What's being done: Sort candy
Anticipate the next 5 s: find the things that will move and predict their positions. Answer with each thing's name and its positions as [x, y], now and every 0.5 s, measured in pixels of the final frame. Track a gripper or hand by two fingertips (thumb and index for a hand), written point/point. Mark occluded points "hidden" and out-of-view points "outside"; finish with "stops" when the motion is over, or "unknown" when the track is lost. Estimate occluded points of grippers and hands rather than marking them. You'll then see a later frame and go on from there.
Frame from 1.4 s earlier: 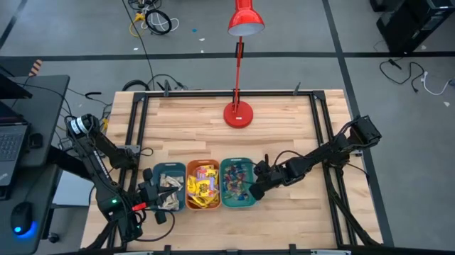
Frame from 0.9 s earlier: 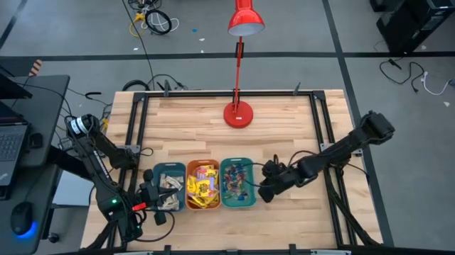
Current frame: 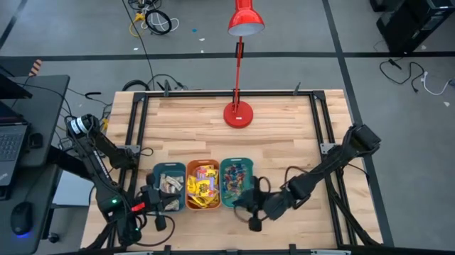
robot's left gripper: [180, 194]/[180, 194] [182, 198]/[182, 198] [182, 198]/[182, 198] [182, 198]/[182, 198] [182, 198]/[182, 198] [187, 206]/[187, 206] [211, 211]/[211, 211] [213, 181]/[213, 181] [189, 158]/[189, 158] [182, 156]/[182, 156] [183, 156]/[183, 156]
robot's right gripper: [234, 203]/[234, 203] [228, 213]/[228, 213] [228, 214]/[228, 214] [227, 210]/[227, 210] [227, 211]/[227, 211] [224, 218]/[224, 218] [213, 207]/[213, 207] [211, 172]/[211, 172] [224, 149]/[224, 149] [247, 145]/[247, 145] [273, 141]/[273, 141]

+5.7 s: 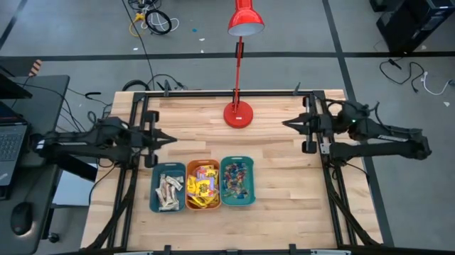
robot's left gripper: [180, 141]/[180, 141] [170, 146]/[170, 146] [174, 151]/[174, 151] [167, 153]/[167, 153] [173, 156]/[173, 156] [178, 156]/[178, 156] stops
robot's right gripper: [282, 124]/[282, 124] [291, 129]/[291, 129] [292, 134]/[292, 134] [297, 136]/[297, 136] [290, 141]/[290, 141] [287, 151]/[287, 151] stops

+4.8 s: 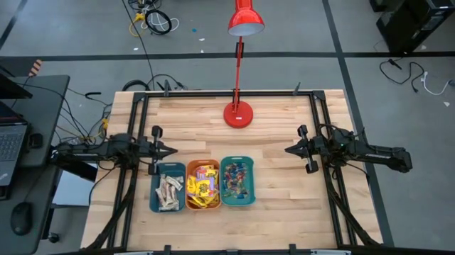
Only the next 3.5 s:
human hand: outside outside outside outside outside [0, 225]/[6, 211] [2, 223]/[11, 210] [4, 222]/[15, 209]

